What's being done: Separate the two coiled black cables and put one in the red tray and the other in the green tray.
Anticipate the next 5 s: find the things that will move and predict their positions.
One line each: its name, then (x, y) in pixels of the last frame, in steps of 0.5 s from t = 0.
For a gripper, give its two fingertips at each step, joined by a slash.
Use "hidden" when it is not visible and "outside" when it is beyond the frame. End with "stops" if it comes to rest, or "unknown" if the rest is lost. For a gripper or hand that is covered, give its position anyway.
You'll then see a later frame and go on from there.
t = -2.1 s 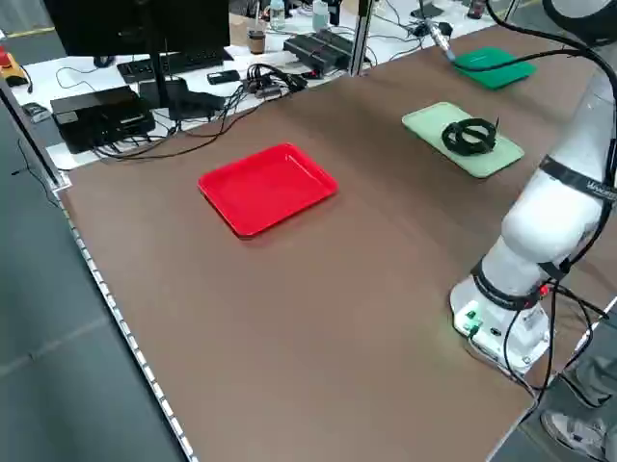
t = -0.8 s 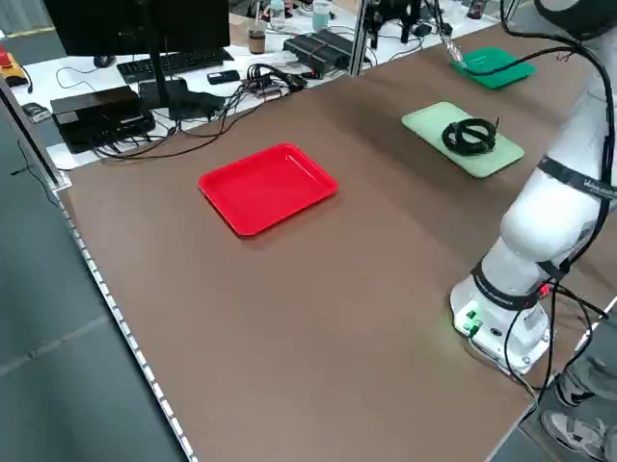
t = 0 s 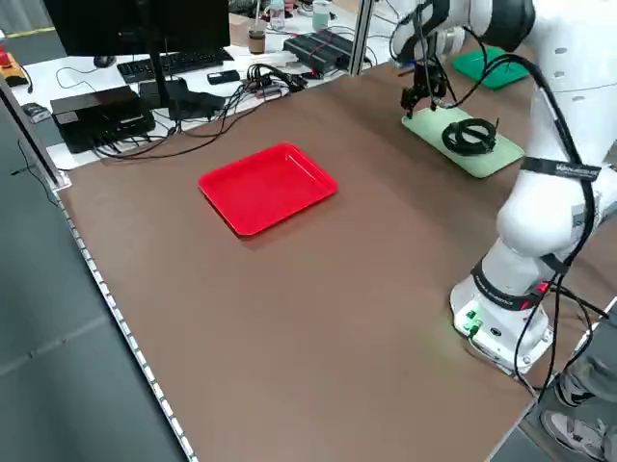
large coiled black cable: (469, 137) (469, 137) (468, 137) (466, 137) (468, 125) (475, 97) (481, 69) (490, 50) (502, 46) (503, 42) (504, 40)
small coiled black cable: (471, 137) (471, 137) (470, 137) (469, 137) (470, 125) (475, 98) (481, 70) (489, 51) (500, 48) stops
black robot gripper: (409, 118)/(436, 110) (431, 134)/(456, 129) (442, 141)/(462, 138) (445, 142)/(457, 140) (450, 132)/(456, 130) (456, 103)/(463, 101) (463, 73)/(469, 71) (472, 54)/(478, 52) (482, 48)/(488, 47) (484, 45)/(490, 43) (485, 43)/(491, 41)

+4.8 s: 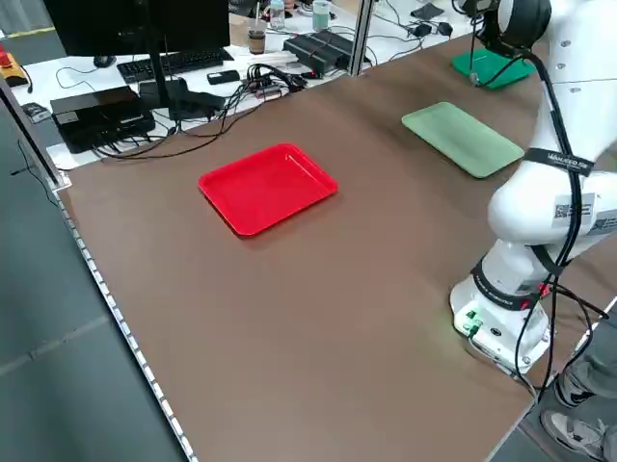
large coiled black cable: (504, 40) (504, 40) (503, 40) (499, 42) (481, 46) (439, 59) (386, 83) (333, 106) (294, 134) (276, 170) (269, 184)
small coiled black cable: (501, 43) (501, 43) (500, 43) (497, 45) (483, 49) (470, 56) (480, 62) (489, 68) (495, 71) stops
black robot gripper: (485, 43)/(491, 41) (485, 43)/(490, 41) (484, 43)/(490, 41) (480, 45)/(486, 43) (462, 48)/(468, 46) (420, 60)/(426, 58) (366, 81)/(373, 79) (313, 103)/(319, 101) (272, 126)/(280, 123) (251, 152)/(263, 147) (261, 130)/(273, 125)

